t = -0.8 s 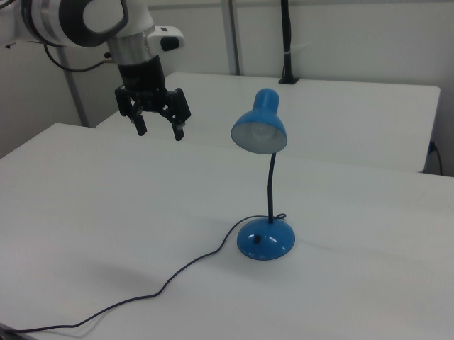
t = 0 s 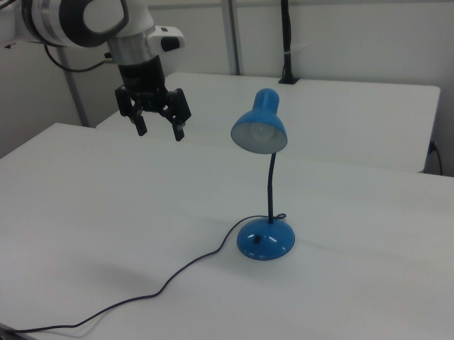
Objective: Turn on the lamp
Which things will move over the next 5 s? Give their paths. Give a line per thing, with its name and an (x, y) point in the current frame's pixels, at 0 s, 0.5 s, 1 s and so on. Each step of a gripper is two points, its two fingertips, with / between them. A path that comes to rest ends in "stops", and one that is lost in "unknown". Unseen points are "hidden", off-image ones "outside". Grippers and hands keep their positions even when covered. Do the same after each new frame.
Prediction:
gripper: (180, 139)/(147, 135) (182, 168)/(143, 167) (200, 210)/(195, 209) (225, 234)/(225, 234) (252, 237)/(252, 237) (259, 234)/(259, 234) (259, 229)/(259, 229) (260, 230)/(259, 230) (259, 233)/(259, 233) stops

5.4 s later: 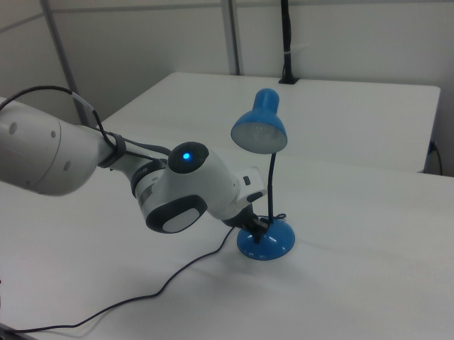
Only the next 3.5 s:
gripper: (259, 235)/(259, 235) (259, 235)/(259, 234) (259, 235)/(259, 235) (257, 231)/(257, 231) (225, 242)/(224, 242) (177, 200)/(174, 199) (168, 143)/(143, 136) (177, 135)/(141, 130)

